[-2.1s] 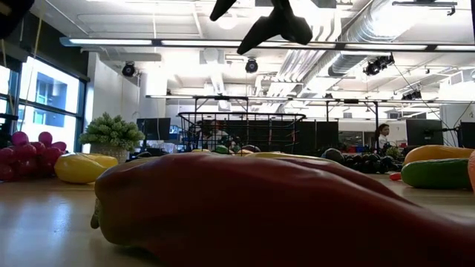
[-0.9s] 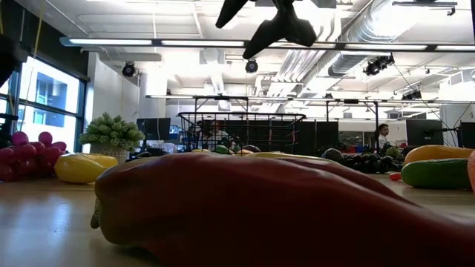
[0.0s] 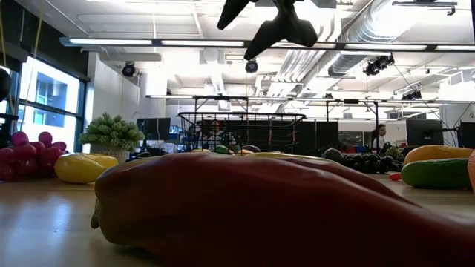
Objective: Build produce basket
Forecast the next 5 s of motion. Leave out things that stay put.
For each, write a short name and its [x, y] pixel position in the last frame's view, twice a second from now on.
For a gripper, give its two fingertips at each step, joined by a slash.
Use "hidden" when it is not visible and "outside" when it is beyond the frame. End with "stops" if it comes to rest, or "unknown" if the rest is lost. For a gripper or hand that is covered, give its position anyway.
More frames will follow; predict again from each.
yellow bell pepper: hidden hidden hidden [149, 47] [194, 65] [199, 65] [205, 91] [208, 115] [209, 134] [213, 145] [213, 145]
robot's left gripper: outside outside outside [164, 61]/[158, 49] [199, 71]/[203, 68] [202, 69]/[206, 68] [208, 97]/[213, 96] [209, 111]/[214, 111] [207, 111]/[215, 111] [203, 111]/[212, 112] [202, 111]/[212, 111]
robot's right gripper: [225, 30]/[248, 58] [226, 29]/[249, 56] [234, 22]/[255, 46] [241, 34]/[261, 52] [244, 51]/[264, 65] [263, 67]/[285, 78] [279, 74]/[302, 83] [296, 82]/[320, 86] [303, 92]/[324, 92] [306, 96]/[323, 96] [317, 102]/[335, 99]

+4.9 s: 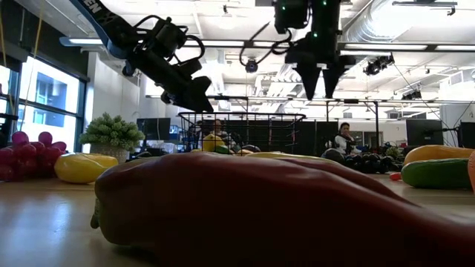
dark avocado: [332, 159] [332, 159] [332, 159] [332, 159] [332, 159] [332, 159] [332, 159] [317, 132] [301, 106] [284, 92] [271, 103]
robot's left gripper: [202, 111]/[212, 111] [202, 111]/[212, 111] [202, 111]/[212, 111] [199, 111]/[209, 111] [199, 111]/[209, 111] [199, 111]/[209, 111] [199, 111]/[209, 111] [198, 111]/[209, 111] [197, 102]/[208, 102] [194, 89]/[206, 87] [202, 87]/[214, 83]
robot's right gripper: [311, 101]/[329, 99] [325, 108]/[340, 104] [327, 124]/[338, 122] [326, 140]/[338, 140] [324, 148]/[337, 147] [327, 161]/[341, 158] [330, 163]/[339, 161] [326, 144]/[336, 143] [302, 100]/[312, 103] [280, 84]/[287, 90] [266, 107]/[274, 112]

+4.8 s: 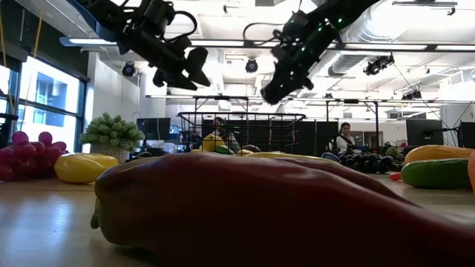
dark avocado: [272, 94] [270, 115] [268, 138] [269, 151] stops
orange mango: [442, 159] [442, 159] [442, 159] [442, 159] [442, 159] [442, 159] [442, 159] [442, 159] [442, 159] [436, 156] [420, 149]
robot's left gripper: [198, 88]/[210, 85] [205, 90]/[216, 86] [201, 100]/[210, 97] [182, 88]/[189, 84] [179, 83]/[185, 77] stops
robot's right gripper: [269, 93]/[276, 99] [265, 122]/[273, 126] [263, 123]/[275, 128] [270, 113]/[284, 120] [281, 88]/[296, 98] [302, 85]/[317, 92] [339, 88]/[353, 88] [379, 104]/[390, 98] [412, 133]/[424, 127] [421, 156]/[435, 148] [429, 165]/[439, 160]

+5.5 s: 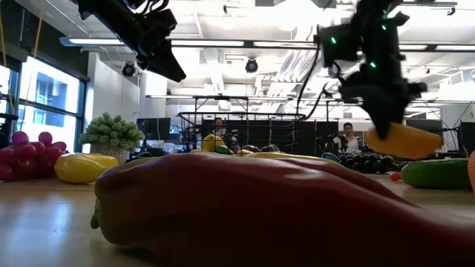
orange mango: [404, 141] [340, 103] [291, 80] [263, 87] [246, 112] [239, 131] [238, 142] stops
robot's left gripper: [180, 80]/[185, 78] [178, 75]/[183, 71] [177, 76]/[185, 70] [177, 76]/[184, 70] [177, 76]/[184, 70] [177, 76]/[184, 70] [177, 76]/[184, 70] [176, 78]/[184, 71] [164, 85]/[170, 75] [160, 80]/[168, 65] [139, 81]/[149, 62]
robot's right gripper: [383, 139]/[393, 137] [330, 95]/[340, 96] [279, 67]/[287, 72] [243, 78]/[249, 82] [235, 109]/[241, 109] [237, 119]/[245, 118] [235, 107]/[245, 107] [241, 97]/[252, 100] [255, 98]/[267, 100] [279, 94]/[287, 92] [311, 78]/[316, 73]

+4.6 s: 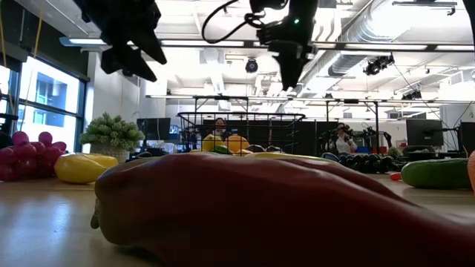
robot's left gripper: [156, 80]/[165, 64] [135, 81]/[146, 61] [124, 81]/[135, 61] [119, 79]/[129, 56] [118, 79]/[129, 57] [119, 79]/[128, 57] [112, 78]/[118, 54] stops
robot's right gripper: [285, 91]/[293, 88] [316, 73]/[321, 68] [331, 43]/[339, 41] [379, 58]/[391, 63] [415, 60]/[429, 70] outside outside outside outside outside outside

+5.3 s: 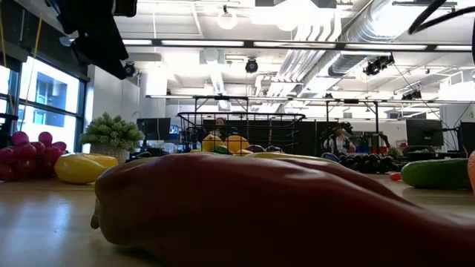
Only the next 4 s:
orange mango: hidden [447, 72] [388, 64] [291, 50] [265, 74] [257, 108] [252, 131] [254, 136] [255, 139]
robot's left gripper: [126, 78]/[126, 60] [141, 83]/[146, 74] [152, 88]/[158, 83] [152, 91]/[162, 88] [152, 92]/[166, 88] [152, 92]/[166, 87] [155, 94]/[169, 87] [157, 94]/[171, 84] [139, 105]/[162, 92]
robot's right gripper: outside outside [341, 55]/[357, 65] [274, 39]/[283, 48] [265, 49]/[272, 53] [249, 96]/[254, 97] [245, 125]/[249, 124] [245, 125]/[253, 122] [248, 110]/[258, 109]

